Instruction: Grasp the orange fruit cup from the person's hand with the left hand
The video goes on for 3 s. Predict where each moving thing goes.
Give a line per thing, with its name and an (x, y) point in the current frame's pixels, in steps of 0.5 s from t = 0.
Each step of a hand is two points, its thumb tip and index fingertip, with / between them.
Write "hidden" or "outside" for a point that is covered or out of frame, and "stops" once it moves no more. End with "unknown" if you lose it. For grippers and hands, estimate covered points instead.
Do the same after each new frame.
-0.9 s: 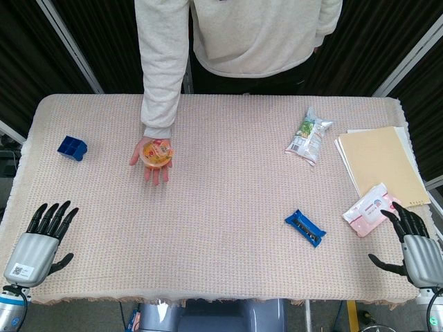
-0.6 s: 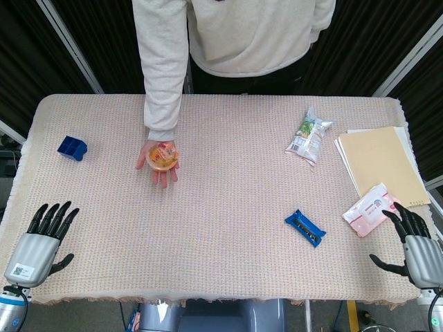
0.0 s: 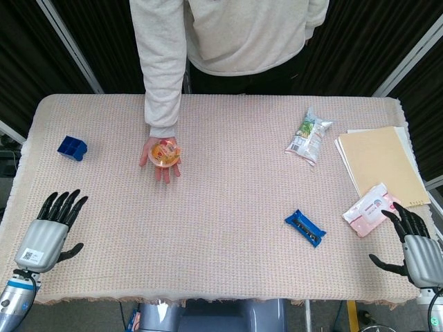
orange fruit cup: (164, 153) (163, 154) (161, 156) (161, 155) (163, 156) (166, 156) (167, 170)
left robot hand: (83, 244)/(87, 197) (109, 207)/(114, 158) (152, 176)/(158, 130) (160, 173)/(163, 134) (165, 174)/(167, 139) (168, 175)/(172, 138) (168, 187)/(173, 151)

